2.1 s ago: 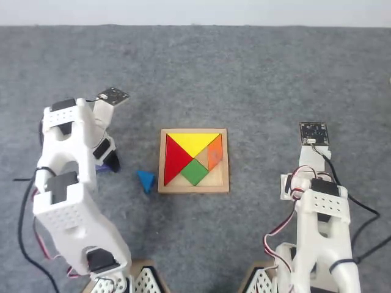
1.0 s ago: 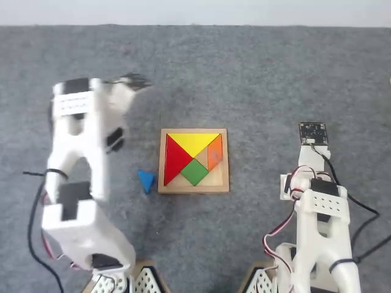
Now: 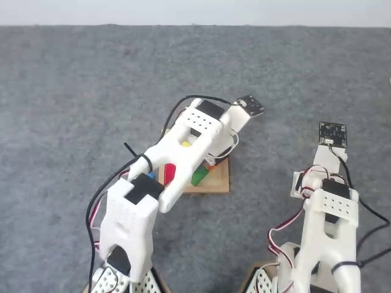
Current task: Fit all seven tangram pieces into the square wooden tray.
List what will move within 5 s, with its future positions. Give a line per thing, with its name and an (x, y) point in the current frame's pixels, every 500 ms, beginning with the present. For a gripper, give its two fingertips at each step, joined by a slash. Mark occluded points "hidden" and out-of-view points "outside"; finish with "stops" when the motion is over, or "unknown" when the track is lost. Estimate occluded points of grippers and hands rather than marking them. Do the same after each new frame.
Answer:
purple triangle piece: (206, 160) (215, 166) (218, 165) (221, 173) (222, 176) (221, 176) (217, 177) stops
left gripper: (205, 157)/(212, 164) (213, 163)/(222, 175) (211, 153)/(219, 161) (212, 158)/(218, 164) (216, 163)/(221, 169) (224, 171)/(230, 176) (221, 168)/(227, 173) (216, 164)/(222, 169) (156, 171)/(164, 174) (140, 176)/(150, 181) (138, 182)/(151, 188)
right gripper: (310, 179)/(318, 180) (309, 178)/(318, 179) (309, 178)/(318, 179) (309, 178)/(318, 179) (309, 178)/(318, 179) (309, 178)/(318, 179) (309, 178)/(318, 179) (309, 178)/(318, 179) (299, 179)/(307, 179) stops

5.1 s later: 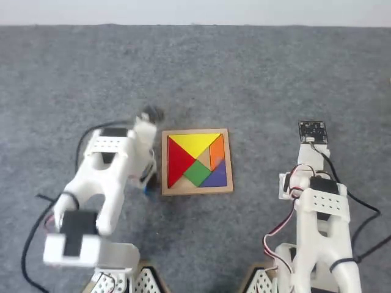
small blue triangle piece: (145, 183) (144, 183) (141, 179) (137, 184) hidden hidden hidden hidden hidden (182, 181) (182, 182)
left gripper: (137, 183)/(151, 189) (138, 184)/(150, 191) (140, 175)/(152, 180) (140, 175)/(152, 181) (134, 178)/(146, 186) (128, 185)/(143, 195) (125, 185)/(134, 192) (147, 180)/(154, 187) (170, 178)/(175, 186) (179, 178)/(181, 186) (180, 177)/(182, 186)
right gripper: (296, 179)/(305, 179) (296, 179)/(305, 179) (296, 179)/(305, 179) (296, 179)/(305, 179) (296, 179)/(305, 179) (296, 179)/(305, 179) (296, 179)/(305, 179) (297, 179)/(305, 179) (300, 179)/(309, 180) (305, 180)/(314, 181) (306, 180)/(315, 181)

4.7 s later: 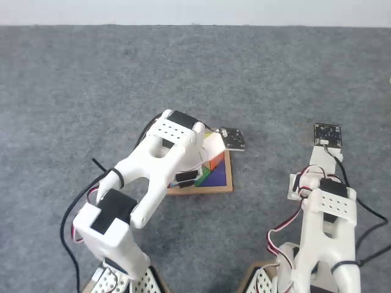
left gripper: (181, 178)/(183, 186) (179, 177)/(181, 187) (176, 173)/(178, 182) (169, 165)/(174, 171) (151, 169)/(159, 173) (136, 181)/(145, 184) (138, 189)/(146, 192) stops
right gripper: (306, 180)/(315, 181) (306, 180)/(315, 181) (306, 180)/(315, 181) (304, 179)/(312, 180) (295, 183)/(303, 183) (285, 191)/(294, 190) (282, 196)/(291, 195) (281, 198)/(290, 197) stops

